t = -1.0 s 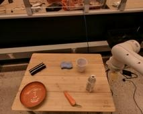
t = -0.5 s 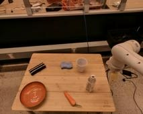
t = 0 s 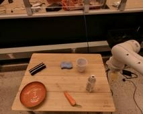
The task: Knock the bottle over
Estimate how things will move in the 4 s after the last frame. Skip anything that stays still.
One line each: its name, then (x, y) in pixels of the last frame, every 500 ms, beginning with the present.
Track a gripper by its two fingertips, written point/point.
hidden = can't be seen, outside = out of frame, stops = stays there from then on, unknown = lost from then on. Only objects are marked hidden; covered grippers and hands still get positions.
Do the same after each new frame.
robot's right gripper: (110, 82)/(106, 66) (110, 82)/(106, 66) (108, 85)/(103, 69) (106, 87)/(101, 72) (105, 88)/(100, 73) (104, 89)/(98, 74) (103, 88)/(98, 76) (102, 89)/(96, 76) (95, 86)/(91, 80)

